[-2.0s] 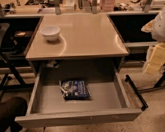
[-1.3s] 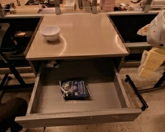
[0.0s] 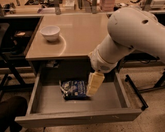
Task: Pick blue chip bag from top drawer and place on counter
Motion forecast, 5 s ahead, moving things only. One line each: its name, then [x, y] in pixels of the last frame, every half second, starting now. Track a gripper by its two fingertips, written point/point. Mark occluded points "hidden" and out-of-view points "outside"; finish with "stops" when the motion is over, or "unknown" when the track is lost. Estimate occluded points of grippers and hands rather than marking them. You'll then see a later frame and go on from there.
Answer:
blue chip bag: [75, 90] [75, 90] [75, 90] [75, 90] [75, 90] [75, 90] [75, 90] [74, 90] [74, 91] [76, 86] [78, 80]
robot gripper with yellow fingers: [89, 95]/[88, 55] [84, 97]/[85, 61] [81, 98]/[82, 65] [78, 99]/[80, 68] [76, 100]/[77, 71] [74, 102]/[75, 75] [73, 104]/[74, 77] [72, 100]/[73, 82] [72, 97]/[73, 90] [73, 91]/[74, 85] [75, 86]/[76, 79]

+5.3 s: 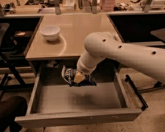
blue chip bag: [79, 77] [84, 66] [88, 56] [90, 48] [88, 43] [86, 39] [87, 35] [87, 35] [87, 35] stops
robot gripper with yellow fingers: [76, 82]/[77, 75] [81, 71]/[82, 64] [85, 61]/[85, 54] [86, 52]/[87, 46] [86, 47]/[86, 40] [85, 43]/[85, 37] [85, 38]/[86, 33] [85, 38]/[85, 33] [84, 42]/[86, 28] [85, 44]/[88, 22] [88, 40]/[91, 16]

